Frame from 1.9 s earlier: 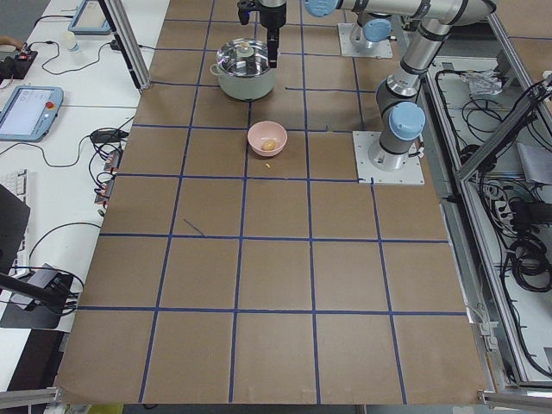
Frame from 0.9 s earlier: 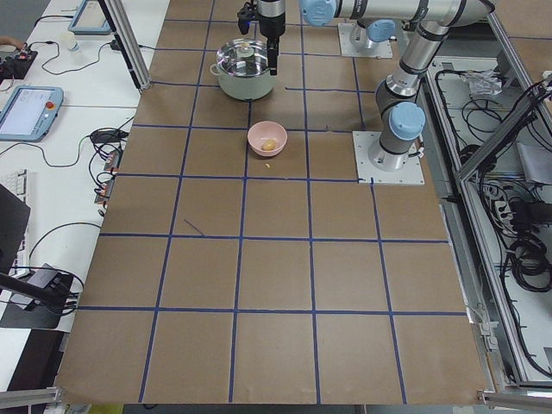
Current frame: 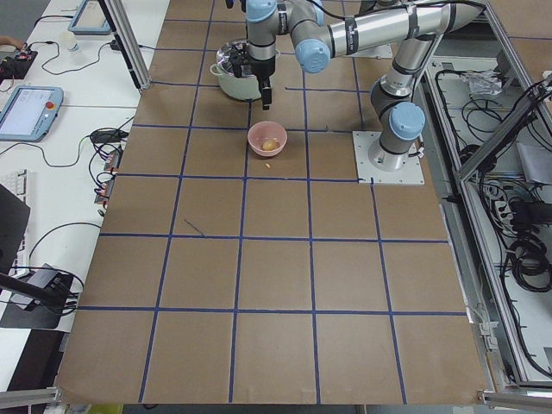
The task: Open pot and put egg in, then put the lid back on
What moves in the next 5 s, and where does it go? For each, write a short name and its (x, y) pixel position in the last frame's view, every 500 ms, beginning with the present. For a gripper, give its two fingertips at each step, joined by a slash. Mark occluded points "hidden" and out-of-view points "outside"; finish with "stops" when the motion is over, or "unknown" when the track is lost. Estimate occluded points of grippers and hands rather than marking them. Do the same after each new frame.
glass pot lid: (244, 57) (244, 57) (244, 57) (242, 39) (240, 20) (242, 9) (246, 1) stops
robot's left gripper: (266, 109)/(262, 92) (269, 125)/(258, 109) (274, 133)/(259, 120) (272, 144)/(257, 131) (272, 144)/(256, 132) (276, 146)/(260, 134) (277, 147)/(261, 135) (277, 148)/(262, 136) (275, 149)/(262, 136) (274, 151)/(263, 138) (272, 150)/(264, 140)
robot's right gripper: (249, 48)/(250, 36) (245, 54)/(246, 44) (245, 53)/(245, 46) (241, 44)/(241, 38) (238, 18)/(238, 12) outside outside stops

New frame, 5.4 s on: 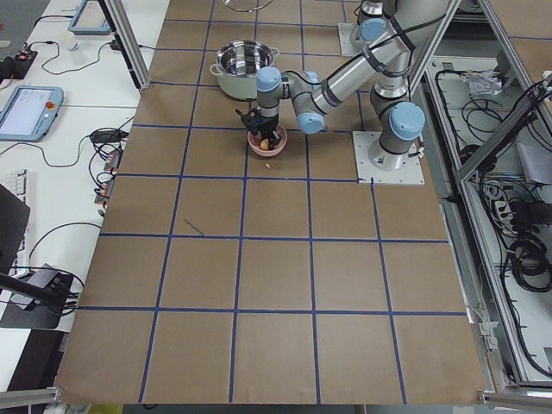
brown egg: (265, 145) (261, 138) (257, 131) (252, 106) (247, 81) (244, 64) hidden hidden hidden hidden hidden
glass pot lid: (247, 0) (247, 0) (247, 0) (247, 0) (247, 0) (247, 0) (247, 0) (247, 0) (246, 5) (243, 15) (242, 26)
robot's left gripper: (271, 149)/(265, 142) (266, 146)/(260, 139) (263, 136)/(257, 129) (256, 115)/(251, 107) (249, 86)/(246, 78) (245, 67)/(244, 58) (244, 68)/(244, 59) (244, 70)/(244, 61) (241, 64)/(242, 50) (248, 61)/(250, 44) (269, 54)/(271, 38)
robot's right gripper: outside outside outside outside outside outside outside outside outside outside (243, 20)/(242, 15)

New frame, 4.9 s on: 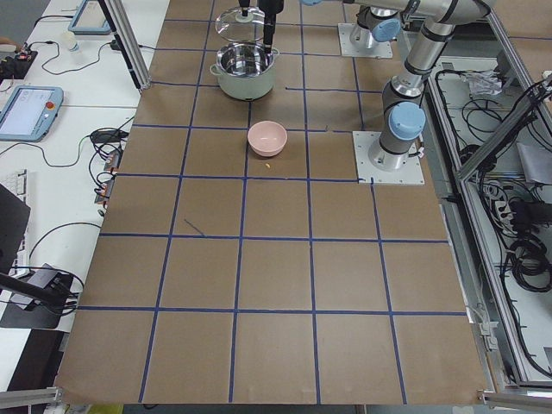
glass pot lid: (241, 24) (243, 37) (244, 51) (245, 56) stops
robot's right gripper: (244, 17)/(244, 11) (237, 39)/(237, 33) (242, 46)/(241, 40) (244, 49)/(243, 43) (246, 50)/(245, 44) (244, 49)/(243, 43) (244, 49)/(242, 43) (242, 48)/(240, 42) (241, 48)/(239, 40) (234, 37)/(233, 29) (236, 3)/outside

